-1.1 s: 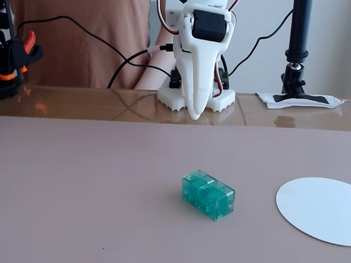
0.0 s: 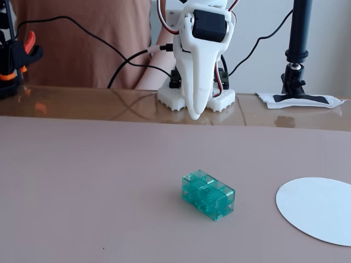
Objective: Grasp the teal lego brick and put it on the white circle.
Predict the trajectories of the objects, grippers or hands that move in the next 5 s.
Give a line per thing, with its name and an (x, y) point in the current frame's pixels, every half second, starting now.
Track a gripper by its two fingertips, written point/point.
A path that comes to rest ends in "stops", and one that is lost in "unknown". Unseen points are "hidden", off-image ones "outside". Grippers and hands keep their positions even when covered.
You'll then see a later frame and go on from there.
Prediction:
teal lego brick: (208, 195) (208, 195) (208, 195) (208, 195) (209, 194) (211, 192) (211, 177) (239, 98) (299, 45) (324, 133) (325, 190)
white robot gripper: (198, 114)/(195, 119) (197, 114)/(194, 119) (197, 114)/(194, 119) (213, 83)/(210, 90) (210, 122)/(213, 120) (202, 179)/(212, 165) (198, 189)/(210, 173) (197, 176)/(208, 162) outside (346, 142)/(313, 134) (350, 177)/(314, 172)

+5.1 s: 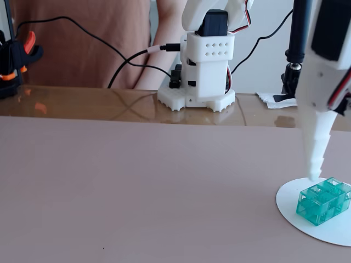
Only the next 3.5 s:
white robot gripper: (350, 184)/(314, 180) (324, 51)/(322, 56) (266, 51)/(264, 56) (209, 50)/(206, 56) (176, 61)/(174, 67) (182, 90)/(179, 95) (186, 113)/(183, 118) (186, 113)/(183, 118)

